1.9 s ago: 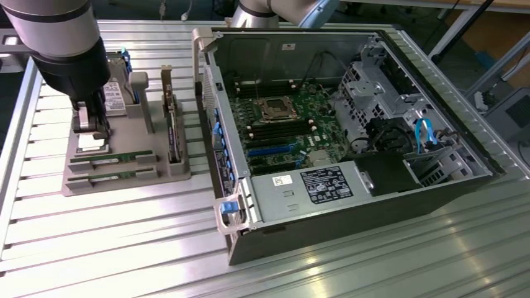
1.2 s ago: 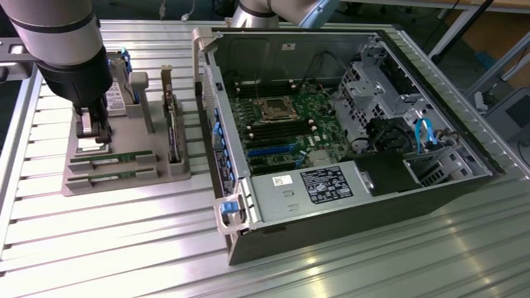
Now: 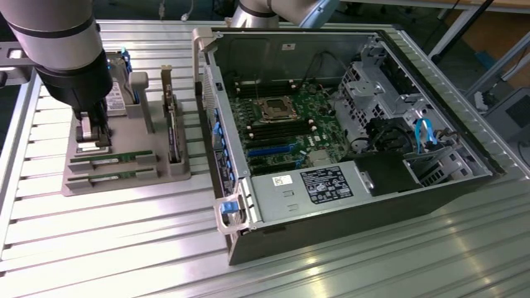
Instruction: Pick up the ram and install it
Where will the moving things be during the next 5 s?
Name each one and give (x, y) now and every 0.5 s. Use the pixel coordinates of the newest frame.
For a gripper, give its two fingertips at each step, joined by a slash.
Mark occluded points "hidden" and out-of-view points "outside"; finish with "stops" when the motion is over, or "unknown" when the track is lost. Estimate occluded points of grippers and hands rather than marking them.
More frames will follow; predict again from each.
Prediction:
black robot gripper: (103, 147)/(104, 140) (103, 150)/(104, 143) (103, 153)/(104, 147) (103, 156)/(104, 150) (102, 160)/(103, 153) (101, 162)/(102, 156) (103, 164)/(103, 158) (103, 165)/(104, 159) stops

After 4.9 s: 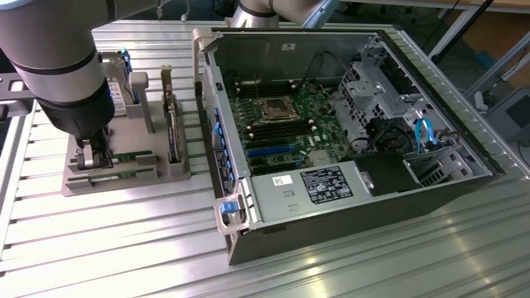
black robot gripper: (105, 168)/(106, 161) (105, 171)/(106, 165) (105, 171)/(106, 165) (106, 173)/(107, 166) (107, 175)/(108, 168) (107, 176)/(108, 170) (107, 177)/(108, 170) (108, 177)/(109, 170) (110, 176)/(111, 170) (117, 175)/(118, 168) (123, 173)/(123, 167)

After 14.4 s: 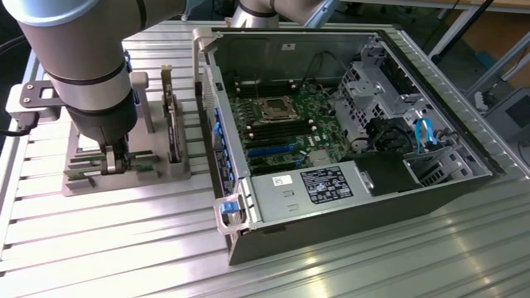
green RAM stick: (109, 170) (108, 166) (106, 163) (105, 159) (103, 155) (102, 151) (100, 147) (98, 142) (97, 138) (94, 134) (92, 129)
black robot gripper: (122, 169)/(122, 166) (121, 165)/(121, 163) (120, 162)/(120, 159) (119, 158)/(119, 156) (119, 155)/(119, 152) (118, 151)/(118, 148) (116, 147)/(116, 144) (115, 142)/(115, 139) (113, 137)/(113, 135) (112, 133)/(112, 130) (110, 128)/(110, 125)

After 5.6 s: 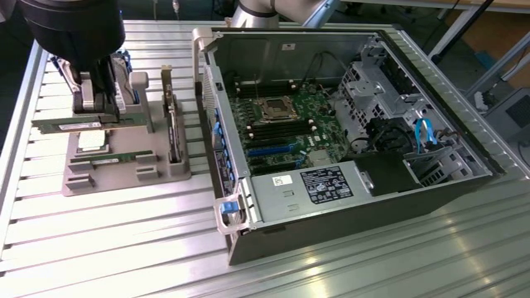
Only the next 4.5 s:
green RAM stick: (90, 123) (88, 119) (86, 114) (84, 110) (85, 108) (88, 108) (99, 107) (111, 106) (124, 106) (134, 105)
black robot gripper: (108, 122)/(108, 119) (107, 117)/(107, 115) (106, 113)/(106, 110) (105, 108)/(105, 106) (105, 107)/(105, 104) (108, 107)/(108, 104) (119, 106)/(119, 103) (131, 105)/(131, 102) (144, 104)/(144, 102) (154, 103)/(154, 101)

